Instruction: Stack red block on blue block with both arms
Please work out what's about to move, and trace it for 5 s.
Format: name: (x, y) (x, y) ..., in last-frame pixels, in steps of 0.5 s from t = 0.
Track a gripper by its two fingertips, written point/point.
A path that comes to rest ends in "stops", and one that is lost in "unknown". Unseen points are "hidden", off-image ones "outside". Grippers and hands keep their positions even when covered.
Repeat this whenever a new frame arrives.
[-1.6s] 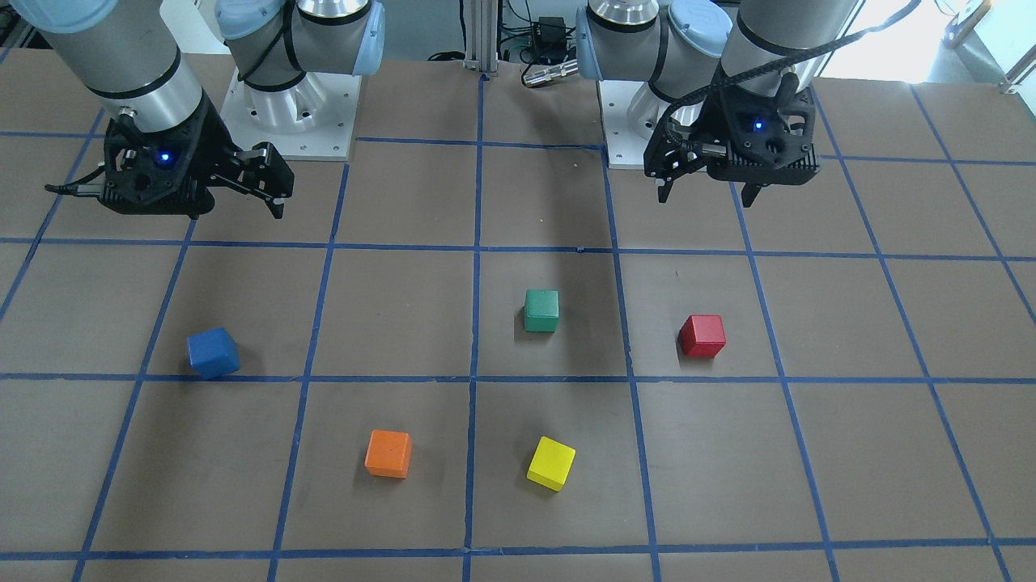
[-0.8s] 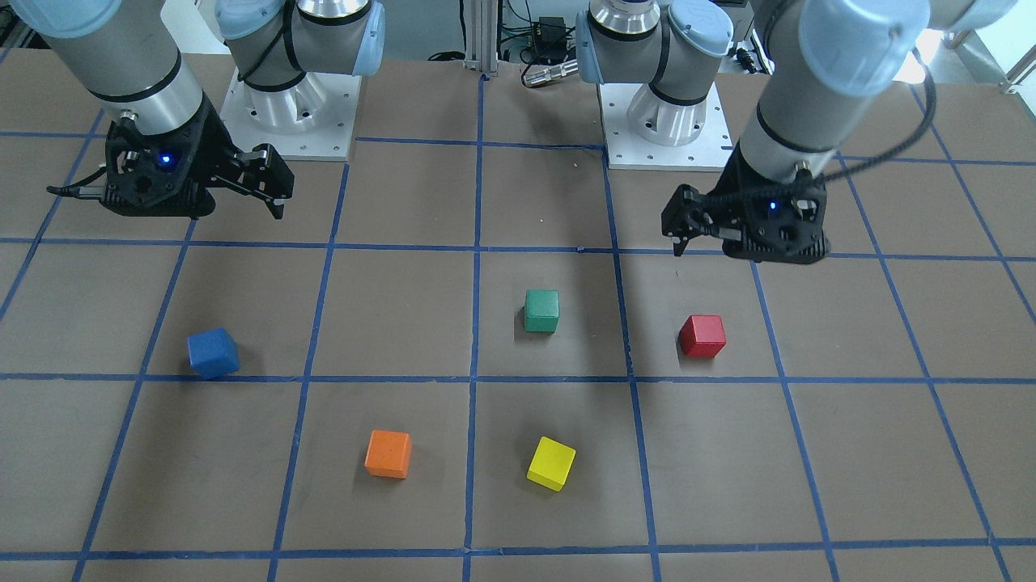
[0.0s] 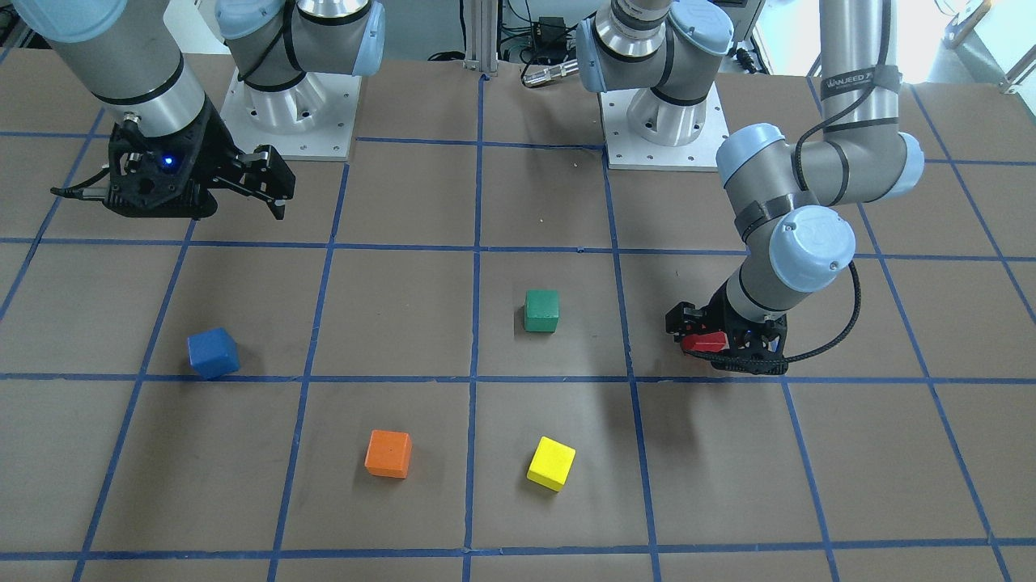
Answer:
red block: (703, 336) (684, 348) (665, 360) (579, 367) (493, 369) (485, 371) (477, 373) stops
robot's left gripper: (737, 340)/(682, 335) (725, 347)/(678, 343) (708, 362)/(675, 358) (604, 378)/(566, 373) (502, 377)/(466, 374) (499, 378)/(465, 375) (547, 379)/(483, 375) (677, 312)/(600, 296) (740, 231)/(659, 215) (733, 238)/(655, 224) (741, 231)/(663, 220)
robot's right gripper: (280, 215)/(205, 215) (280, 215)/(205, 215) (279, 215)/(204, 214) (275, 215)/(200, 214) (275, 215)/(199, 214) (267, 224)/(189, 222) (265, 249)/(188, 247) (296, 290)/(221, 291) (423, 329)/(357, 332) (485, 350)/(423, 354) (494, 359)/(435, 363)

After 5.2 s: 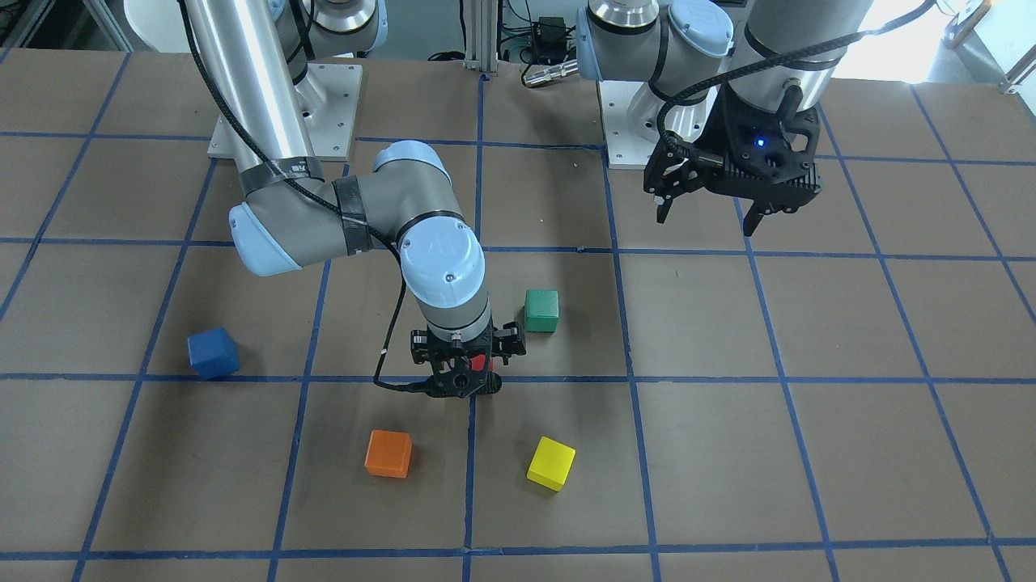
red block: (474, 373) (471, 369) (460, 364) (353, 346) (247, 329) (179, 319) (188, 325) (197, 332) stops
robot's right gripper: (502, 359)/(444, 363) (498, 362)/(455, 365) (480, 360)/(444, 362) (368, 330)/(326, 330) (240, 303)/(196, 309) (200, 306)/(158, 318) (212, 319)/(173, 331) stops

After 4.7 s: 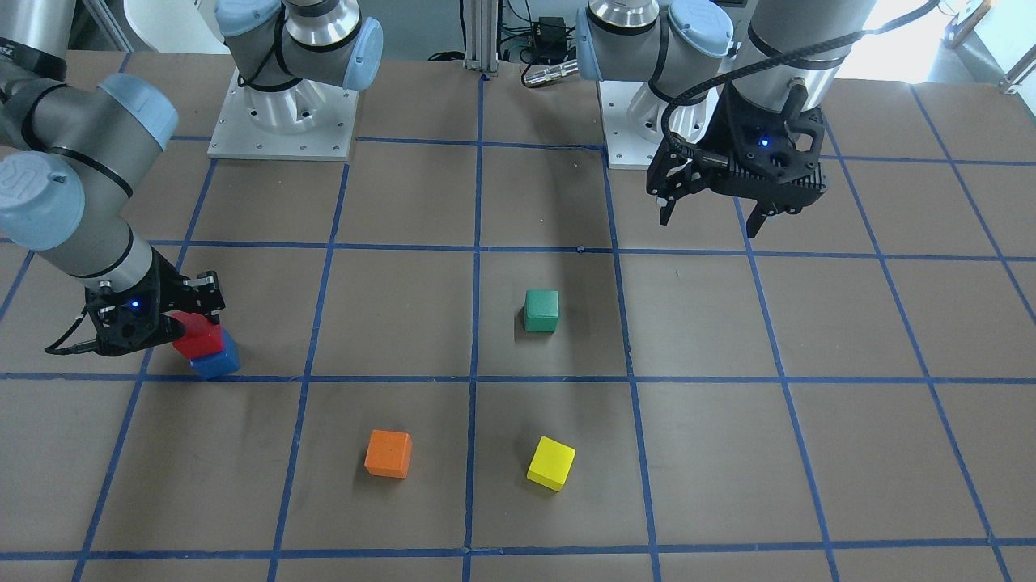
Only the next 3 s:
robot's right gripper: (215, 320)/(178, 330) (216, 321)/(179, 332) (218, 321)/(174, 333) (213, 317)/(146, 334) (171, 276)/(93, 288) (236, 216)/(154, 218) (282, 186)/(201, 186)

